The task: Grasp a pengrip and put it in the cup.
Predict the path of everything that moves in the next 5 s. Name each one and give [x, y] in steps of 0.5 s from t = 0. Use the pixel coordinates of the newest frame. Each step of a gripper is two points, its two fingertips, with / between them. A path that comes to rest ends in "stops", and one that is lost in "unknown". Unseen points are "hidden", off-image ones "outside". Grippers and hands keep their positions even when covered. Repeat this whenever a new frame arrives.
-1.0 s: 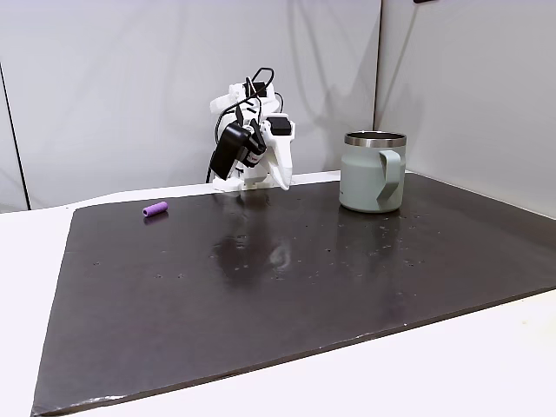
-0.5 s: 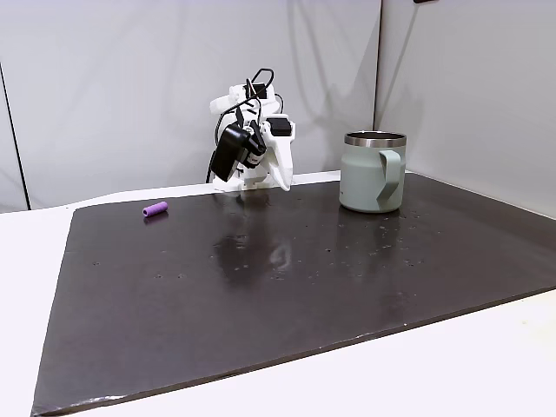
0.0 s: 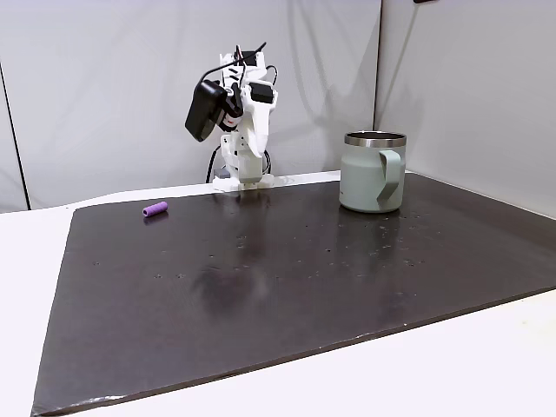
purple pen grip: [156, 209] [156, 209] [156, 209] [156, 209] [155, 209] [165, 202] [225, 166] [285, 129] [321, 108] hidden hidden
white robot gripper: [260, 157]/[256, 155] [203, 132]/[202, 128] [184, 153]/[173, 151] [166, 176]/[149, 175] [159, 203]/[143, 199] [168, 207]/[159, 202] [228, 169]/[219, 166] [287, 131]/[279, 129] [338, 105]/[327, 109] [376, 98]/[357, 112] [406, 91]/[381, 115]

